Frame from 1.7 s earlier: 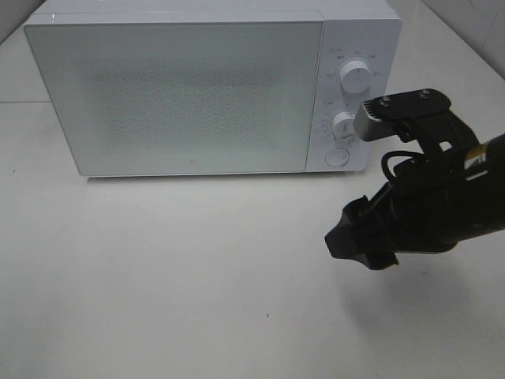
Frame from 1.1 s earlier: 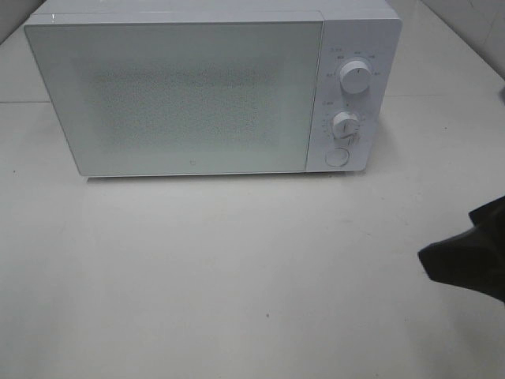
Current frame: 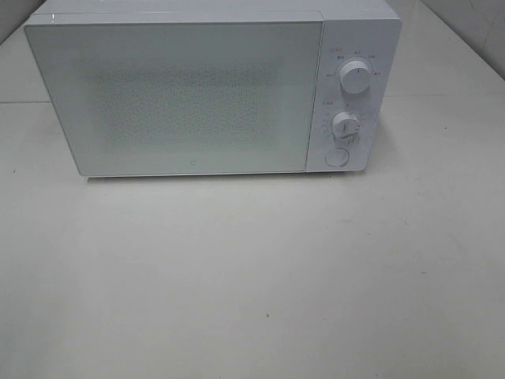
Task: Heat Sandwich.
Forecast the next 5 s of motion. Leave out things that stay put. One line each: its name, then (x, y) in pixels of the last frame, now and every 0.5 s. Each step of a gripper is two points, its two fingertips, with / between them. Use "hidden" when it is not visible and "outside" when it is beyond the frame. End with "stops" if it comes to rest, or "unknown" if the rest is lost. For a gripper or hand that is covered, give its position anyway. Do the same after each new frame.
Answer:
black robot gripper: outside outside outside outside outside (470, 68)/(480, 99) (458, 87)/(463, 126) (426, 119)/(424, 162) (388, 152)/(380, 192) (363, 171)/(351, 209) (359, 168)/(354, 196)

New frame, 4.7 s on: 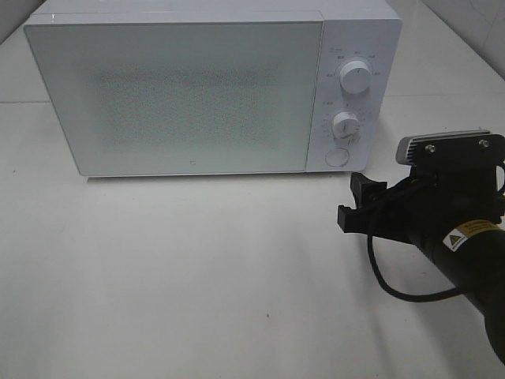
white microwave door: (183, 98) (183, 98) (183, 98) (183, 98) (183, 98) (183, 98) (183, 98) (183, 98) (183, 98) (183, 98) (167, 115)
black robot gripper: (355, 177)/(342, 213) (361, 162)/(362, 185) (372, 175)/(372, 190) (374, 186)/(375, 193) (368, 191)/(368, 198) (346, 186)/(347, 194) (342, 169)/(342, 176) (336, 161)/(336, 167) (337, 157)/(338, 163) (335, 155)/(336, 161) (334, 154)/(334, 160)

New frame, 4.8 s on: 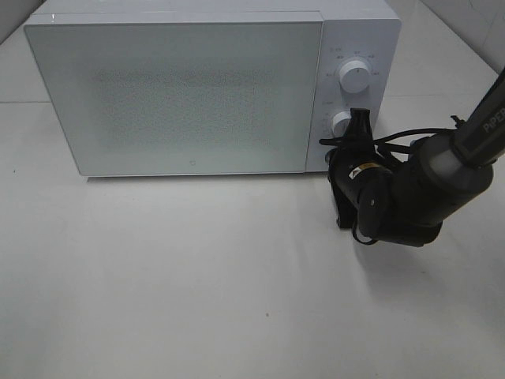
white microwave door: (183, 98) (150, 136) (116, 173) (104, 185) stops
black robot gripper: (334, 154)/(335, 160) (333, 154)/(334, 160) (333, 154)/(334, 160) (334, 152)/(335, 159) (336, 159)/(337, 166) (326, 148)/(334, 176) (316, 138)/(332, 189) (332, 192)/(349, 217) (359, 220)/(392, 239) (390, 237)/(445, 260) (397, 253)/(447, 257)

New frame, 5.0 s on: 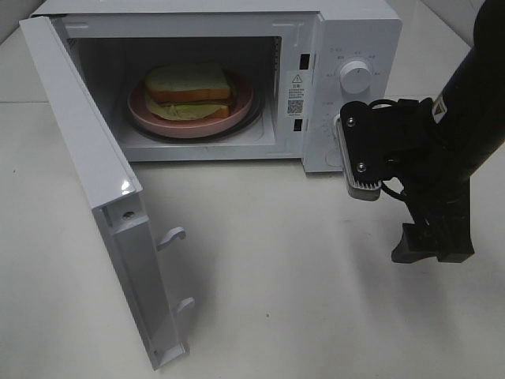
pink plate: (190, 104) (190, 104) (190, 104) (190, 104) (190, 104) (190, 104) (190, 103) (195, 100) (202, 96) (203, 98) (190, 102)
sandwich: (189, 92) (189, 92) (189, 92) (189, 92) (189, 92) (189, 92) (189, 92) (194, 91) (202, 88) (203, 90) (192, 93)
black robot gripper: (397, 254)/(446, 256) (360, 197)/(406, 201) (306, 156)/(338, 159) (269, 146)/(296, 150) (241, 144)/(262, 148) (224, 140)/(239, 147) (213, 134)/(223, 145) (211, 131)/(218, 143) (217, 130)/(222, 142) stops

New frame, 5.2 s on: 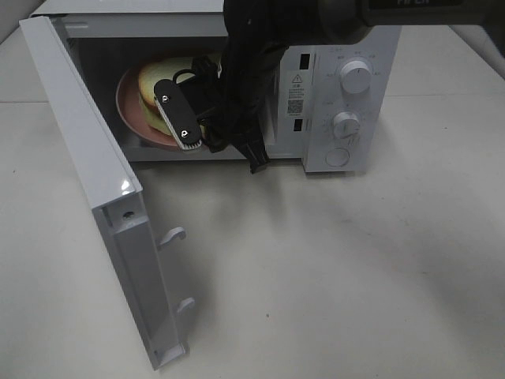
pink plate: (182, 103) (186, 115) (209, 140) (243, 163) (286, 182) (374, 201) (453, 208) (503, 218) (503, 224) (503, 227) (503, 230)
sandwich: (185, 95) (191, 107) (214, 133) (247, 154) (289, 172) (375, 193) (454, 200) (503, 210) (503, 217) hidden hidden
black robot gripper: (216, 130)/(223, 141) (229, 137)/(236, 150) (259, 159)/(267, 173) (300, 183)/(308, 197) (349, 205)/(357, 220) (427, 233)/(435, 250) (459, 254)/(456, 273) (488, 257)/(480, 278) (495, 256)/(485, 276) (495, 250)/(484, 267) (495, 243)/(483, 259)

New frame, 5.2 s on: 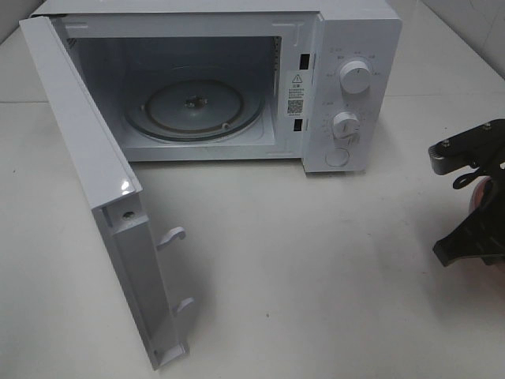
pink plate: (503, 231) (503, 240) stops
black robot gripper: (495, 241)/(483, 256) (484, 253)/(473, 267) (481, 254)/(471, 268) (483, 257)/(467, 272) (478, 250)/(453, 263) (475, 238)/(443, 248) (489, 220)/(460, 224) outside outside outside outside

